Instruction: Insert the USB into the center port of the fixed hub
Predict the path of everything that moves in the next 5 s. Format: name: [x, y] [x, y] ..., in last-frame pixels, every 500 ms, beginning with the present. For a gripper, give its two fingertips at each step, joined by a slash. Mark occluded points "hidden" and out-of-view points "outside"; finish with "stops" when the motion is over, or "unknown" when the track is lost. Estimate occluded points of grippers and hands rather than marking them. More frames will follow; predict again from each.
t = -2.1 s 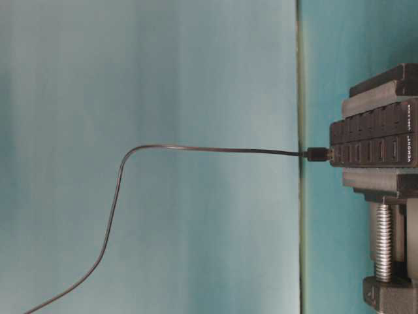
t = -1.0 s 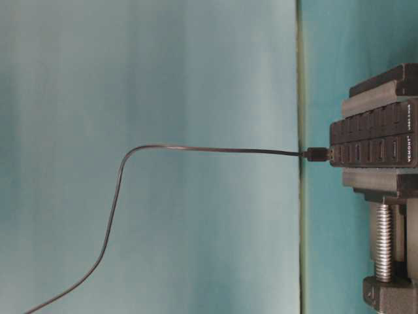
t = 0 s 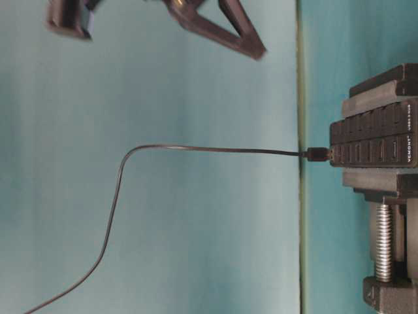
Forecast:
black USB cable plug: [321, 154] [321, 154] [321, 154] [321, 154] [321, 154] [321, 154] [321, 155] [307, 156] [261, 156] [270, 155] [300, 156]
black robot gripper: [262, 54]/[259, 56] [279, 94]/[277, 95] [295, 128]/[293, 129] [305, 140]/[306, 139] [314, 152]/[318, 150] [319, 156]/[323, 153] [314, 156]/[317, 154] [299, 157]/[300, 155] [252, 157]/[254, 155] [260, 157]/[262, 155] [290, 157]/[291, 155]

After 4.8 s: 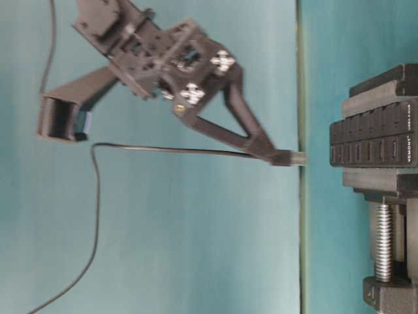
black USB cable plug: [283, 158] [321, 153] [336, 154] [341, 151] [344, 151] [345, 153] stops
black robot gripper: [273, 160]/[274, 158] [311, 154]/[313, 152] [327, 155]/[327, 153] [332, 151]/[333, 149] [334, 151]/[334, 149] [336, 153]/[336, 151] [339, 155]/[338, 153] [342, 156]/[340, 153] [344, 156]/[342, 153] [346, 156]/[341, 153] [346, 154]/[328, 151]

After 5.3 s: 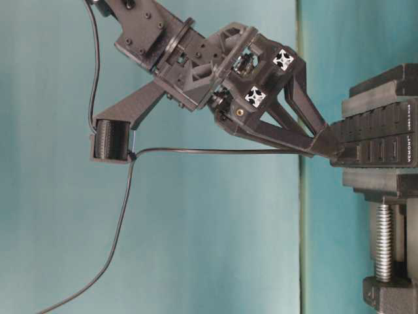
black robot gripper: [340, 156]/[315, 152] [340, 154]/[317, 150] [323, 135]/[301, 135] [277, 99]/[260, 103] [262, 82]/[246, 88] [252, 71]/[237, 79] [251, 69]/[236, 77] [252, 68]/[237, 76] [257, 65]/[241, 73] stops

